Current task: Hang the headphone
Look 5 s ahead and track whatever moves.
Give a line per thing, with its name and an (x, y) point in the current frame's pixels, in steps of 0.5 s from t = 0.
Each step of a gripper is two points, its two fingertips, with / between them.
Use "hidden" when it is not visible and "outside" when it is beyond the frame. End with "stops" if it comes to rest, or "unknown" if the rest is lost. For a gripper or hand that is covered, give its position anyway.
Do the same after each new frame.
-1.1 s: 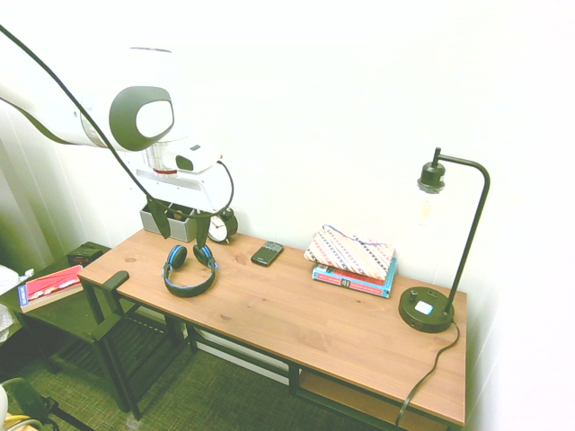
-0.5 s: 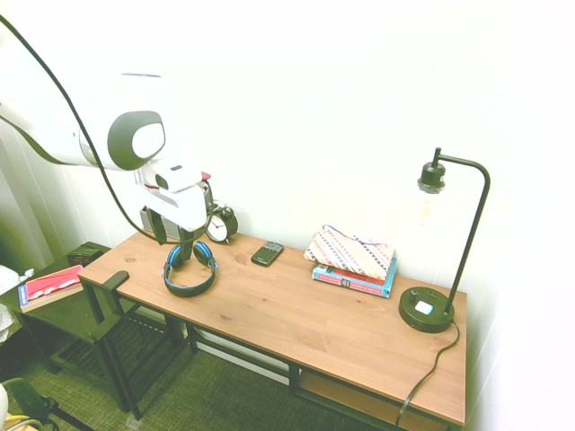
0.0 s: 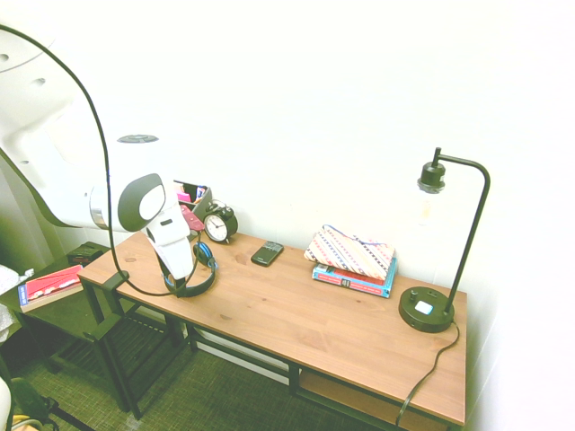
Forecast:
black and blue headphones: (190, 270) (190, 270) (190, 271) (188, 272) (164, 276) (105, 266) (37, 286) (41, 318) (46, 350) (59, 342) (72, 333)
gripper: (183, 295)/(170, 275) (194, 297)/(181, 278) (196, 301)/(186, 284) (194, 299)/(188, 289) (188, 298)/(187, 296) (130, 282)/(129, 281) (71, 299)/(70, 298) (83, 343)/(82, 343) (81, 357)/(80, 356) (97, 347)/(96, 346) (104, 342)/(103, 341)

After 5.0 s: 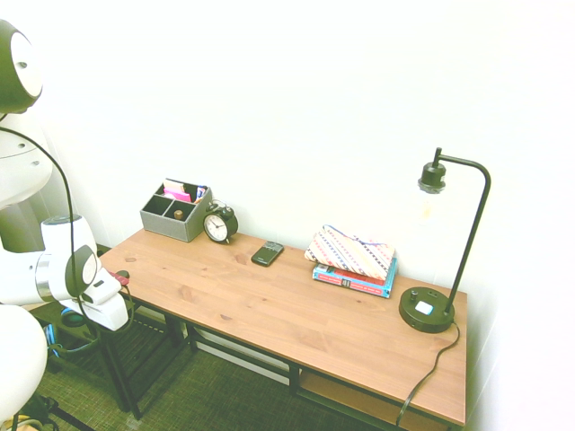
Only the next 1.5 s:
black and blue headphones: (72, 333) (85, 336) (99, 338) (110, 340)
gripper: (104, 342)/(103, 341) (106, 335)/(103, 333) (109, 324)/(98, 319) (132, 259)/(104, 253)

